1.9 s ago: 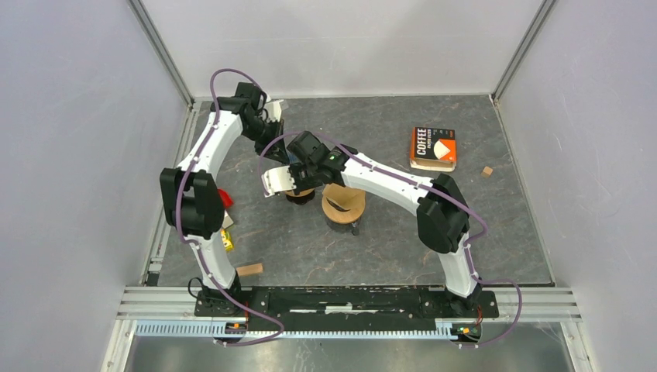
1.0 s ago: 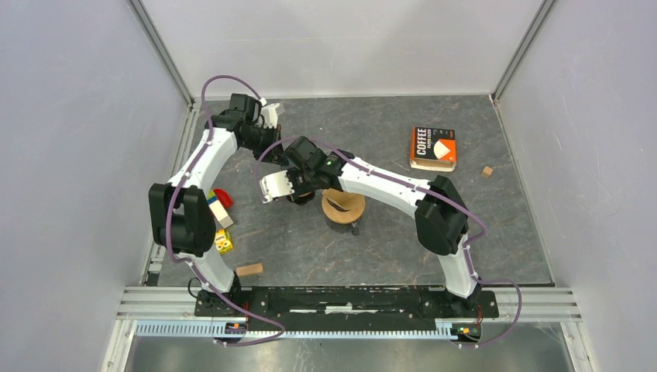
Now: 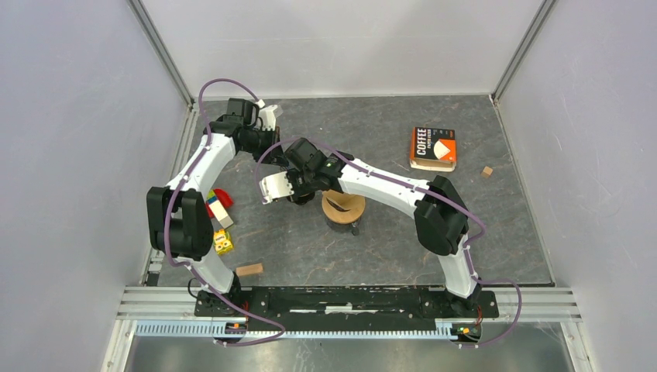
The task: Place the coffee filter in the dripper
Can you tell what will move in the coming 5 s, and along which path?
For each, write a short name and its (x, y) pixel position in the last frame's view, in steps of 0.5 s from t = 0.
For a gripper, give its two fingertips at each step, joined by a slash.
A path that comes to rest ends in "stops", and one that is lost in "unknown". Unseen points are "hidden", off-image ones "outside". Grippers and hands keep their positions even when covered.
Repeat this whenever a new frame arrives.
robot's left gripper: (287, 165)/(287, 165) (288, 164)/(288, 164) (288, 163)/(288, 163) (287, 165)/(287, 165) (286, 165)/(286, 165) (284, 167)/(284, 167) (280, 160)/(285, 161) (273, 142)/(290, 145) (275, 134)/(294, 137) stops
robot's right gripper: (301, 182)/(301, 181) (302, 181)/(301, 180) (302, 181)/(301, 180) (300, 183)/(299, 180) (300, 185)/(297, 173) (301, 180)/(298, 161) (328, 135)/(334, 114) (401, 166)/(410, 154) (421, 183)/(430, 175) (424, 170)/(433, 162) (425, 170)/(435, 162)

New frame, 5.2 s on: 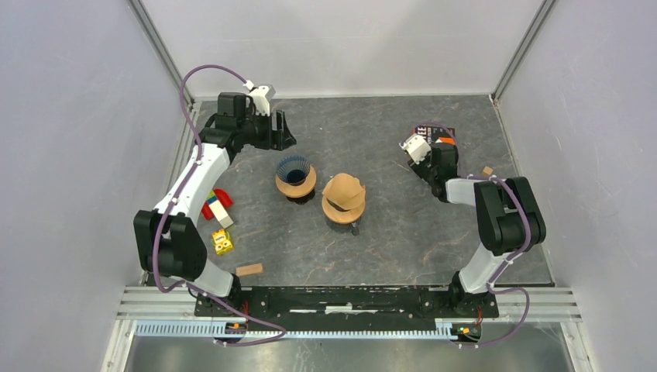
orange and black coffee filter box: (433, 148) (433, 147) (433, 146) (433, 146) (434, 137) (426, 138) (426, 168) stops
brown paper filter stack: hidden hidden hidden hidden hidden (426, 144) (428, 168) stops
robot's right gripper: (425, 170)/(435, 162) (429, 167)/(435, 160) (436, 165)/(449, 151) (439, 164)/(450, 149) (448, 147)/(449, 146) (447, 137)/(447, 137) (444, 167)/(444, 167) (440, 164)/(441, 160) (434, 145)/(439, 138) (424, 156)/(427, 150) (420, 160)/(423, 153)

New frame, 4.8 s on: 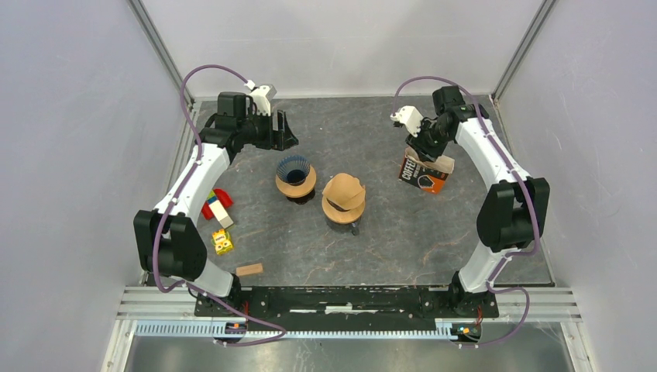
robot's right gripper: (421, 159)/(424, 153) (420, 165)/(423, 158) (422, 168)/(422, 167) (424, 158)/(424, 158) (429, 160)/(429, 158) (430, 158)/(432, 154) (428, 170)/(430, 166) (429, 161)/(429, 161) (431, 158)/(431, 158) (441, 151)/(441, 151) (440, 162)/(440, 161)

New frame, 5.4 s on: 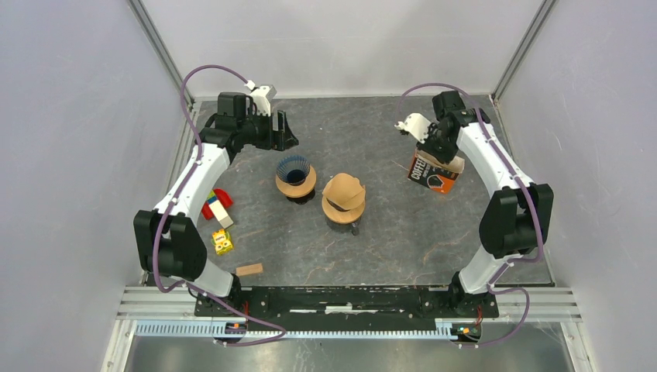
white paper coffee filter: (437, 164) (437, 164) (437, 164) (437, 164) (438, 163) (438, 161) (445, 146) (446, 145) (447, 143) (453, 140) (453, 125)
robot's right gripper: (441, 161)/(443, 158) (448, 162)/(450, 158) (449, 161)/(451, 157) (450, 161)/(452, 157) (452, 160)/(452, 158) (453, 152)/(453, 152) (461, 137)/(461, 137) (461, 136)/(461, 136) (463, 133)/(463, 133) (471, 127)/(471, 127) (466, 120)/(466, 120)

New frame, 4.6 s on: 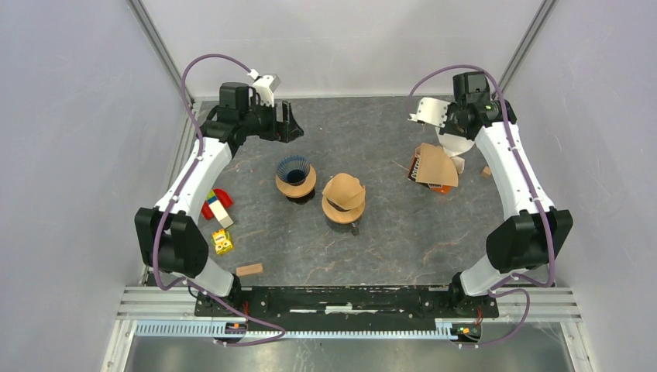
white paper coffee filter: (455, 140) (451, 127) (440, 124) (402, 118) (365, 130) (357, 144) (351, 151) (348, 148) stops
robot's left gripper: (283, 128)/(303, 132) (283, 128)/(303, 132) (283, 128)/(303, 132) (309, 127)/(326, 138) (335, 123)/(348, 146) (348, 145)/(348, 146) (346, 142)/(346, 142) (342, 138)/(342, 138) stops
robot's right gripper: (472, 126)/(472, 126) (463, 126)/(463, 126) (468, 119)/(468, 119) (430, 111)/(430, 111) (378, 135)/(378, 135) (376, 143)/(376, 143) (407, 142)/(411, 131) (431, 152)/(432, 149) (434, 162)/(434, 161) (437, 157)/(437, 157) (443, 147)/(443, 146)

